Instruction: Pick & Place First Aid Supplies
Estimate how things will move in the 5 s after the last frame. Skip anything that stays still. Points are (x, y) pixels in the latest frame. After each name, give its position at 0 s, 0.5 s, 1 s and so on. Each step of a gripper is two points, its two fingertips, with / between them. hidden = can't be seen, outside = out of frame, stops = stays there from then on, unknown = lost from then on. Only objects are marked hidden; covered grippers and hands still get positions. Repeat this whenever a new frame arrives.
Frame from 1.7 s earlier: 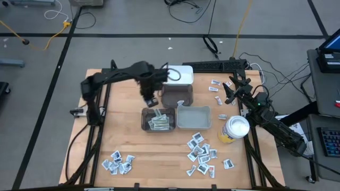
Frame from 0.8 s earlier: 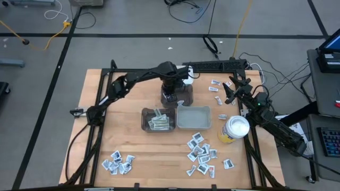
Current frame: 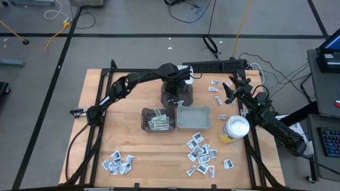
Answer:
robot's left gripper: (170, 91)/(172, 98) (162, 85)/(168, 93) (157, 94)/(163, 102) (136, 117)/(142, 124) (117, 134)/(124, 142) (114, 145)/(120, 152) (115, 152)/(121, 158) (119, 156)/(124, 161) (122, 158)/(122, 158) (123, 156)/(124, 157) (120, 155)/(125, 159)

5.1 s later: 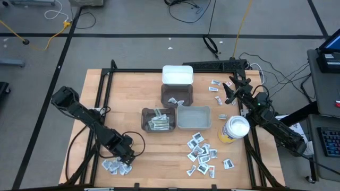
small white sachet: hidden hidden (120, 157) (120, 156) (120, 151) hidden hidden hidden hidden (172, 97) (173, 97)
robot's left gripper: (121, 156)/(127, 160) (123, 156)/(129, 160) (124, 154)/(128, 158) (126, 156)/(126, 156) (123, 152)/(123, 152) (118, 143)/(118, 143) (139, 117)/(139, 117) (164, 96)/(164, 96) (171, 97)/(171, 97) (171, 95)/(174, 100) (163, 96)/(169, 105)

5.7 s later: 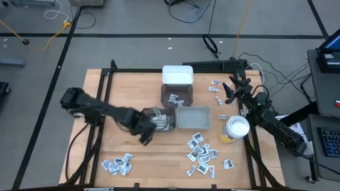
small white sachet: (127, 158) (127, 158) hidden (128, 159) (129, 153) (127, 138) (144, 113) (163, 99) (170, 98) hidden hidden
robot's left gripper: (136, 130)/(144, 138) (122, 148)/(131, 156) (128, 155)/(137, 163) (129, 157)/(134, 161) (133, 150)/(134, 150) (127, 136)/(127, 136) (146, 111)/(146, 111) (167, 96)/(167, 96) (172, 97)/(173, 97) (166, 90)/(171, 96) (159, 96)/(166, 103)

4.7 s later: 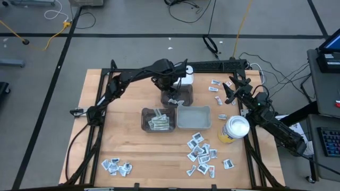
small white sachet: (115, 160) (115, 160) (115, 160) (115, 160) hidden hidden hidden hidden (123, 153) (150, 123) hidden
robot's left gripper: (162, 91)/(169, 97) (153, 104)/(161, 111) (134, 128)/(142, 135) (117, 147)/(125, 155) (111, 157)/(118, 165) (113, 156)/(119, 164) (116, 158)/(118, 161) (118, 156)/(118, 156) (125, 148)/(125, 148) (149, 120)/(149, 120) (167, 97)/(167, 97)

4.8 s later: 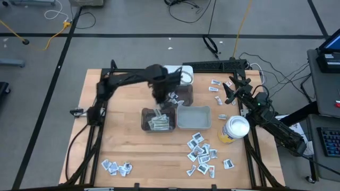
robot's left gripper: (159, 103)/(159, 103) (171, 96)/(171, 96) (172, 98)/(173, 99) (169, 91)/(175, 98) (166, 93)/(173, 100) (154, 114)/(161, 122) (128, 135)/(135, 144) (104, 150)/(113, 159) (103, 159)/(112, 167) (105, 160)/(112, 169) (106, 163)/(111, 168)

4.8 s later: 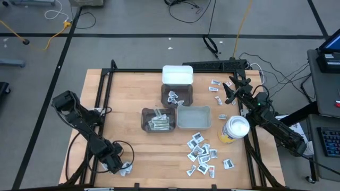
small white sachet: (106, 164) (108, 166) (110, 163) (115, 157) (134, 137) (150, 119) (165, 102) (172, 98) stops
robot's left gripper: (106, 161)/(112, 168) (108, 165)/(111, 169) (109, 164)/(111, 167) (116, 156)/(118, 159) (135, 132)/(138, 135) (151, 108)/(154, 110) (171, 91)/(174, 93) (173, 95)/(175, 98) (172, 93)/(176, 99) (168, 88)/(175, 97) (167, 95)/(174, 104)

